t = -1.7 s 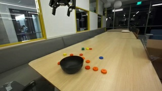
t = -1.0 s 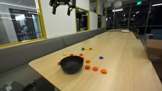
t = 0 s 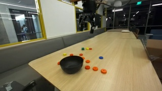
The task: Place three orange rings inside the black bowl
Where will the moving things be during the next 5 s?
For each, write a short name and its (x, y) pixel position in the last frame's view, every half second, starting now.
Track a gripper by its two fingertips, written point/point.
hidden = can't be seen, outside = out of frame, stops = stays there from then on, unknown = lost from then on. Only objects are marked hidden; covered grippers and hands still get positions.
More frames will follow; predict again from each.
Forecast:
gripper: (92, 33)/(82, 31) (93, 49)/(87, 44) (102, 58)/(96, 52) (105, 70)/(100, 63) (99, 71)/(97, 64) (103, 72)/(101, 65) (104, 75)/(102, 67) (107, 76)/(104, 68) (108, 77)/(105, 69) (107, 78)/(104, 69) (106, 78)/(104, 70)

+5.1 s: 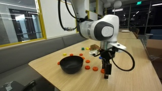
orange ring: (104, 71) (104, 71) (102, 66) (99, 59) (85, 53) (73, 56) (66, 57) (66, 57) hidden hidden hidden
gripper: (106, 79)/(104, 70) (106, 75)/(104, 71) (105, 73)/(104, 69) (101, 62)/(100, 59) (87, 56)/(86, 53) (73, 57)/(72, 55) (65, 59)/(65, 57) (68, 59)/(68, 57) (78, 59)/(76, 55) (94, 57)/(91, 51) (103, 62)/(99, 55)

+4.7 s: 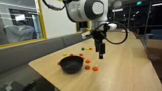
gripper: (101, 58)/(97, 52) (103, 65)/(99, 57) (100, 67)/(98, 59) (96, 71)/(94, 63) (96, 71)/(94, 63) (99, 70)/(97, 63) (99, 71)/(97, 63) (99, 72)/(97, 64) (98, 73)/(96, 65) (97, 73)/(95, 66) (96, 72)/(95, 68)

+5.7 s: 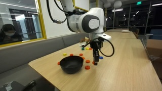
orange ring: (95, 63) (85, 59) (76, 58) (70, 65) stops
gripper: (96, 65)/(95, 62) (89, 59)/(88, 56) (76, 58)/(75, 55) (71, 59)/(70, 55) (74, 54)/(72, 50) (77, 53)/(71, 49) (81, 55)/(74, 52) (85, 56)/(78, 53) (87, 58)/(79, 55) (86, 60)/(79, 57) (88, 59)/(80, 57)

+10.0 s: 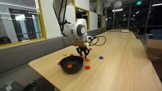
orange ring: (83, 58) (87, 54) (87, 51) (78, 51) (71, 53) (73, 59) (76, 66) stops
gripper: (85, 58)/(82, 58) (90, 55)/(86, 55) (91, 50)/(87, 51) (82, 51)/(78, 52) (73, 54)/(70, 53) (74, 56)/(70, 53) (76, 55)/(70, 51) (80, 54)/(74, 50) (83, 57)/(77, 53) (87, 59)/(80, 55) (91, 60)/(84, 57)

